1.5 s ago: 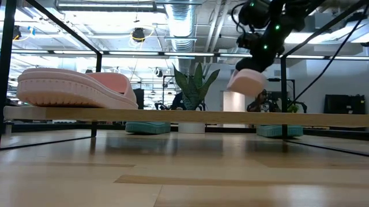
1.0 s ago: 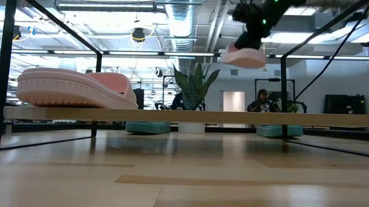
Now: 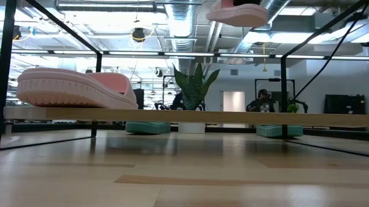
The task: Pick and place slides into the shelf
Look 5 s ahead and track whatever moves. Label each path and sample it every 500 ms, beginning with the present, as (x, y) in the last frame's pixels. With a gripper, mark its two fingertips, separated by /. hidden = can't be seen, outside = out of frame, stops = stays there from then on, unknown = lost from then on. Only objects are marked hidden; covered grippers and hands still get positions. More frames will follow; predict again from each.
pink slide sandal: (237, 12) (239, 9) (241, 7) (240, 4) (237, 1) (236, 0) (235, 0) (235, 0) (236, 0) (232, 2) (224, 8)
robot's left gripper: outside outside outside outside (202, 1)/outside outside (201, 3)/outside outside stops
robot's right gripper: (235, 6)/(235, 6) (235, 2)/(235, 2) outside outside outside outside outside outside outside outside outside

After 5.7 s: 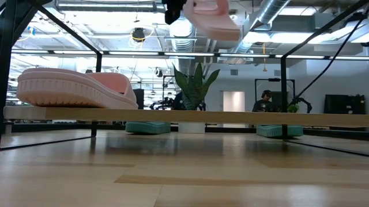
pink slide sandal: (212, 16) (196, 0) hidden hidden (186, 0) (179, 3) (171, 8) (164, 24) (155, 55) (150, 75) (150, 81)
robot's left gripper: (194, 7)/(194, 5) outside outside outside (189, 10)/(188, 8) (182, 18)/(181, 15) (175, 26)/(174, 24) (173, 36)/(172, 33) (164, 58)/(163, 56) (160, 69)/(159, 67) (161, 72)/(161, 70)

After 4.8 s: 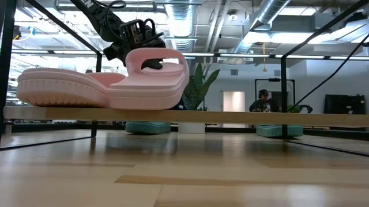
pink slide sandal: (150, 80) (149, 82) (150, 85) (152, 86) (153, 87) (156, 89) (159, 92) stops
robot's left gripper: (161, 71)/(161, 69) (160, 76)/(158, 72) (159, 84)/(157, 80) (156, 89)/(155, 86) (157, 90)/(155, 87) (156, 93)/(154, 89) (155, 102)/(150, 94) (156, 101)/(152, 98) (168, 42)/(165, 34) outside outside

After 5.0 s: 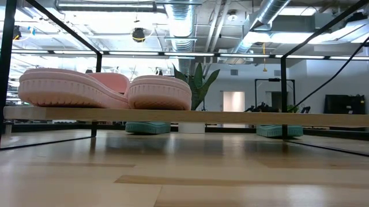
robot's right gripper: outside outside outside outside outside outside (226, 29)/(226, 29) (212, 62)/(212, 62) (208, 61)/(208, 61) (217, 79)/(217, 79) (209, 90)/(209, 90)

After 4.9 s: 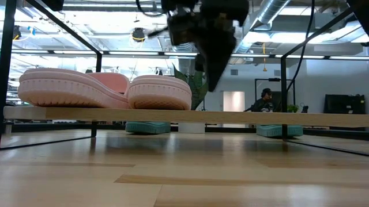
pink slide sandal: (159, 93) (159, 93) (159, 93) (159, 93) (152, 93) (148, 92) stops
robot's right gripper: (212, 87)/(212, 87) (204, 90)/(204, 90) (200, 95)/(200, 95) (194, 92)/(194, 92) (191, 89)/(191, 89) (188, 82)/(188, 82) (190, 74)/(190, 74) (165, 62)/(165, 62) (170, 78)/(170, 78) (175, 79)/(175, 79) (178, 57)/(178, 57)

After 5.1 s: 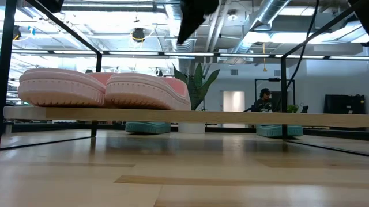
robot's right gripper: (181, 44)/(181, 44) (221, 4)/(221, 4) (252, 34)/(252, 34) (282, 60)/(282, 60) (299, 70)/(299, 70) (310, 88)/(313, 87) (297, 100)/(308, 98) (296, 106)/(302, 100) (294, 88)/(300, 84) (303, 22)/(310, 25) (293, 64)/(299, 69)

